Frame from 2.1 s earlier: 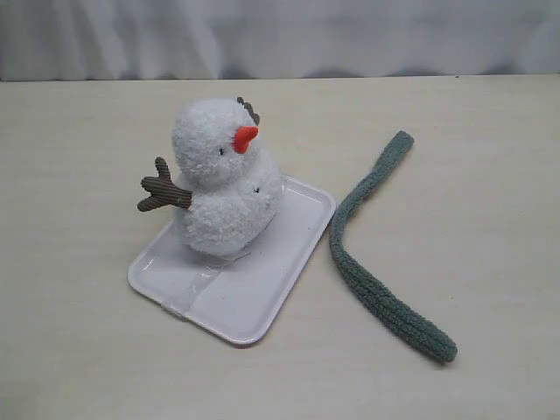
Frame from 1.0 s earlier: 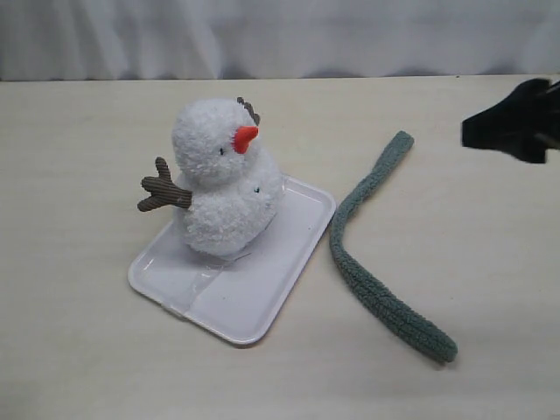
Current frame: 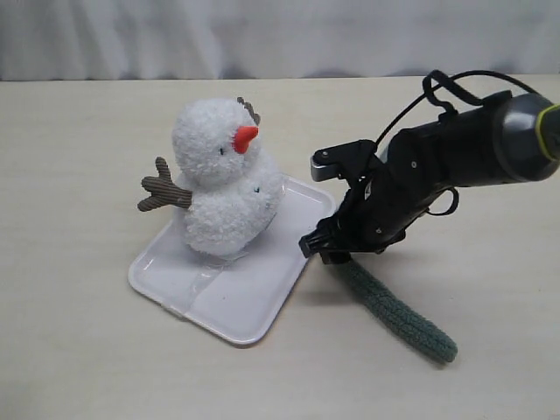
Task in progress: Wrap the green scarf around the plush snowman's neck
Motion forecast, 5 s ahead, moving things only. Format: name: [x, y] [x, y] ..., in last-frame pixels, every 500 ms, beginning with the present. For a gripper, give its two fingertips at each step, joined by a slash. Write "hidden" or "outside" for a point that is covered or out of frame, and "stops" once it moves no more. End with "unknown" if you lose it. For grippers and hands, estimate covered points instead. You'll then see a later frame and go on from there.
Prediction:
green scarf: [367, 265] [376, 270] [351, 189] [249, 123] [222, 150] [213, 156] [179, 179] [188, 156] [194, 146] [193, 157] [194, 165]
right gripper: [322, 260]/[347, 261] [338, 260]/[349, 262] [309, 134]/[318, 138] [203, 66]/[216, 67] [162, 123]/[175, 121] [153, 127]/[166, 124] [157, 118]/[171, 115] [174, 86]/[187, 85] [183, 79]/[195, 79] [188, 93]/[200, 93] [194, 105]/[205, 104]

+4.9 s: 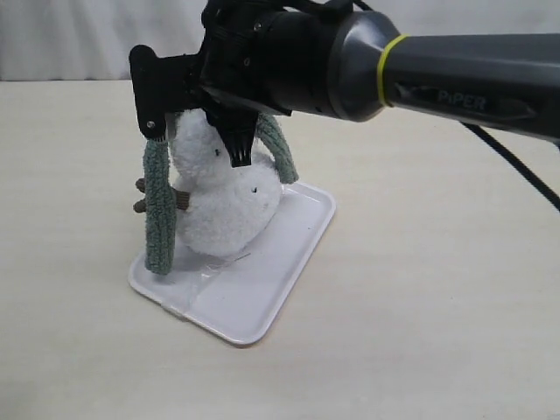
green scarf: [193, 165] [198, 163] [203, 161] [207, 159] [207, 159] [207, 159] [207, 159] [207, 159] [202, 156] [201, 157] [202, 161]
right gripper: [193, 105]/[204, 105] [200, 103]/[211, 102] [207, 101]/[218, 99] [211, 99]/[222, 97] [200, 101]/[212, 98] [190, 104]/[202, 99] [190, 94]/[204, 88] [188, 103]/[216, 97] [183, 112]/[207, 107] [166, 105]/[181, 101] [165, 126]/[177, 120]

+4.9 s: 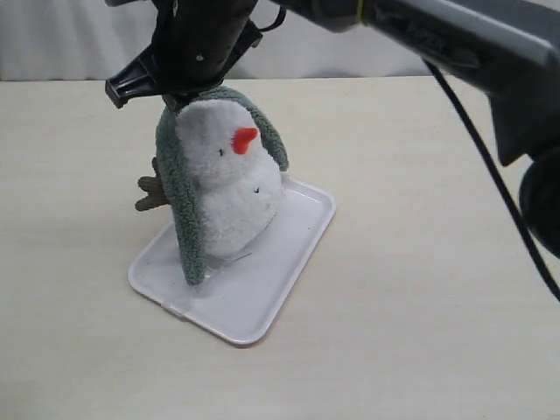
green scarf: [201, 160] [203, 164] [205, 165] [216, 172] [227, 179] [224, 177] [222, 176] [217, 176] [208, 177] stops
right gripper: [171, 110]/[182, 105] [149, 184]/[164, 179] [162, 234]/[176, 227] [187, 223]/[199, 222] [213, 213]/[222, 216] [191, 181]/[203, 180] [174, 139]/[187, 136] [164, 135]/[178, 131] [157, 160]/[171, 156] [257, 122]/[268, 118] [282, 133]/[305, 132]

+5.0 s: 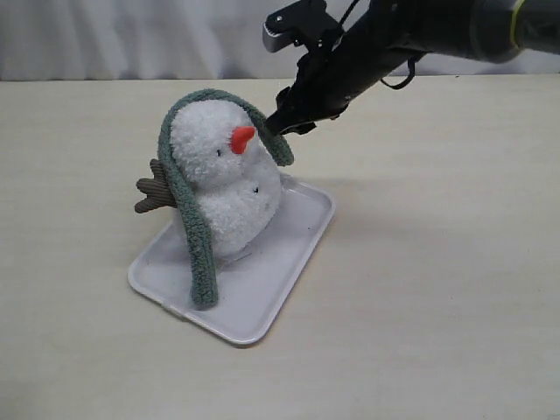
green scarf: [207, 176] [207, 176] [207, 170] [237, 184] [229, 183] [212, 178] [211, 178] [215, 183] stops
white plush snowman: [220, 180] [220, 180] [220, 180] [242, 183] [236, 183] [223, 181] [222, 181] [226, 184] stops
right gripper: [282, 133]/[305, 132] [275, 155]/[291, 154] [280, 131]/[293, 130] [306, 186]/[318, 184] [308, 155]/[328, 151] [304, 103]/[335, 97] [231, 108]/[255, 107] [233, 126]/[250, 125] [241, 133]/[256, 132] stops
left gripper: outside outside outside outside outside outside outside outside [93, 31]/[97, 45] [158, 91]/[158, 102] [202, 111]/[201, 121]

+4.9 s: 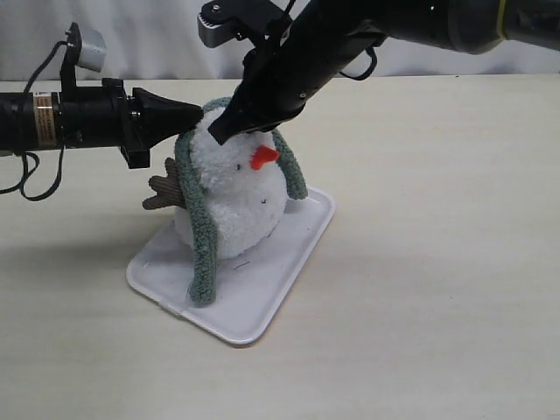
green scarf: [218, 185] [219, 188] [221, 191] [223, 194] [224, 198] [228, 198] [230, 199] [232, 198] [234, 198] [232, 197] [230, 195]
white plush snowman: [230, 185] [230, 185] [231, 185] [231, 186] [233, 187] [239, 187] [242, 186] [242, 186] [242, 186] [240, 184] [237, 182]
right gripper: [243, 134]/[258, 132] [245, 135]/[259, 133] [246, 136]/[261, 135] [247, 138]/[262, 136] [249, 140]/[264, 137] [260, 104]/[282, 102] [288, 123]/[314, 120] [309, 171]/[334, 170] [304, 185]/[325, 187] [311, 195]/[332, 201] [330, 171]/[355, 171]
left gripper: [202, 109]/[201, 119] [201, 118]/[199, 129] [199, 127]/[197, 138] [198, 137]/[195, 148] [200, 146]/[196, 157] [210, 141]/[207, 154] [214, 139]/[212, 152] [215, 139]/[212, 152] [215, 140]/[213, 153] [214, 132]/[211, 146] [211, 126]/[208, 140]

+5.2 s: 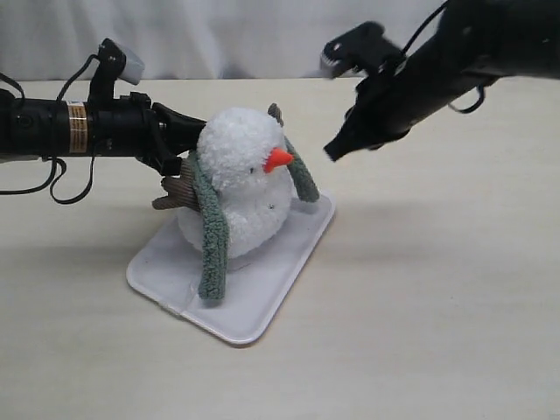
green scarf: [229, 194] [232, 199] [238, 206] [238, 206] [238, 206] [239, 209] [241, 212] [240, 212] [240, 213] [234, 210] [228, 208]
white plush snowman: [236, 182] [239, 184] [244, 188] [244, 188] [244, 188] [245, 189] [247, 190] [246, 189] [246, 189] [240, 187] [234, 186]
right gripper: [340, 151]/[367, 147] [353, 146]/[364, 150] [307, 171]/[314, 178] [299, 179]/[304, 189] [293, 188]/[297, 199] [296, 207]/[301, 217] [306, 239]/[313, 249] [300, 239]/[307, 249] [294, 240]/[302, 249] stops
left gripper: [210, 125]/[207, 139] [209, 129]/[207, 146] [212, 135]/[211, 155] [212, 135]/[211, 155] [212, 135]/[211, 155] [210, 130]/[212, 150] [205, 120]/[214, 137] [208, 114]/[217, 131] [212, 97]/[221, 113] [241, 88]/[241, 100] [263, 115]/[260, 125]

